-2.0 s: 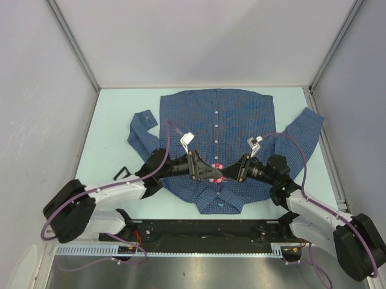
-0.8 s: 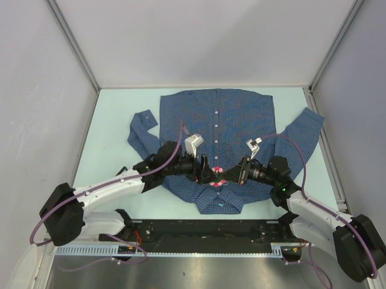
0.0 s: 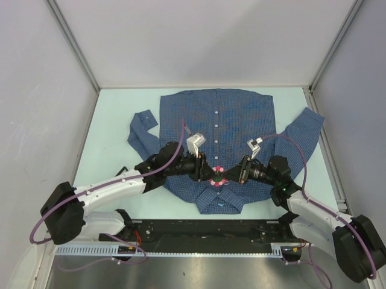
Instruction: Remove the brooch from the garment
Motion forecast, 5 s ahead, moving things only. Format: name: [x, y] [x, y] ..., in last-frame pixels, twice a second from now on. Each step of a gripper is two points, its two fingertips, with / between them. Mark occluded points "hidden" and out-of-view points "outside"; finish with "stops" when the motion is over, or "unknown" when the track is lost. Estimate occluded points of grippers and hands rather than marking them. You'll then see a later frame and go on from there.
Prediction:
robot's left gripper: [215, 174]/[217, 175] [216, 173]/[217, 174] [216, 174]/[217, 174] [217, 175]/[217, 176] [216, 177]/[218, 178] [215, 176]/[220, 179] [208, 172]/[213, 177] [213, 176]/[216, 179] stops

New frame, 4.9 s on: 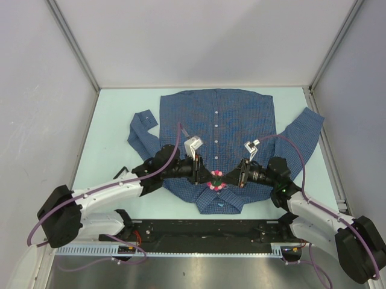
robot's left gripper: [215, 178]/[216, 178] [215, 179]/[216, 180] [215, 180]/[217, 182] [209, 177]/[214, 182] [207, 171]/[214, 175] [211, 171]/[215, 174] [212, 172]/[214, 173] [212, 172]/[213, 173] [208, 172]/[213, 177] [206, 174]/[209, 175] [209, 174]/[209, 174]

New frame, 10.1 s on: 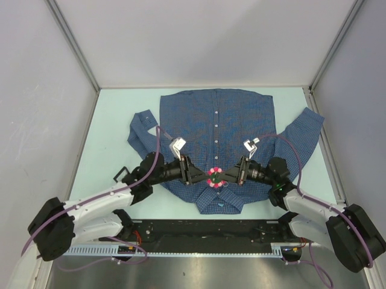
pink flower brooch: [215, 177] [216, 177] [216, 177] [217, 177] [218, 178] [218, 181] [217, 181] [218, 182] [218, 187] [218, 192] [217, 192]
robot's left gripper: [207, 175]/[210, 176] [210, 174]/[216, 178] [214, 175]/[216, 177] [215, 175]/[217, 176] [216, 176]/[217, 177] [217, 179]/[218, 179] [217, 179]/[217, 179] [217, 181]/[218, 181] [219, 186]/[219, 186] [219, 191]/[219, 191] [218, 192]/[219, 193]
robot's right gripper: [216, 176]/[216, 176] [217, 176]/[217, 176] [217, 176]/[217, 176] [217, 176]/[217, 176] [218, 177]/[218, 177] [218, 180]/[218, 180] [217, 180]/[217, 180] [218, 181]/[218, 181] [218, 186]/[218, 186] [218, 190]/[218, 190] [217, 192]/[217, 192]

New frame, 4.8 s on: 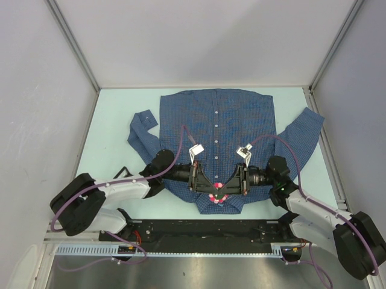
pink flower brooch: [218, 193] [217, 192] [214, 186] [213, 182] [207, 173] [162, 176] [137, 176] [133, 175] hidden hidden hidden
robot's left gripper: [218, 192]/[219, 192] [218, 192]/[219, 193] [215, 184]/[216, 187] [210, 181]/[210, 181] [203, 174]/[203, 174] [156, 174]/[156, 174] [139, 173]/[139, 173] [134, 172]/[134, 172] [130, 173]/[130, 173] [132, 175]/[132, 175] [132, 176]/[132, 176]
robot's right gripper: [217, 191]/[217, 191] [216, 192]/[216, 192] [215, 184]/[215, 184] [214, 181]/[214, 181] [215, 176]/[217, 174] [223, 170]/[230, 169] stops

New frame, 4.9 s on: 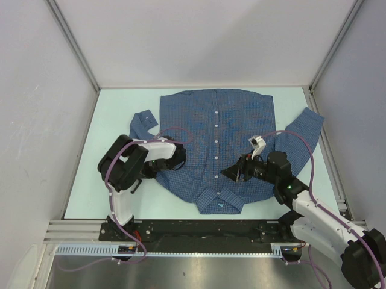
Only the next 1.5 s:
robot's left gripper: [132, 176]/[132, 176] [132, 178]/[133, 178] [133, 177]/[139, 179] [136, 176]/[146, 178]

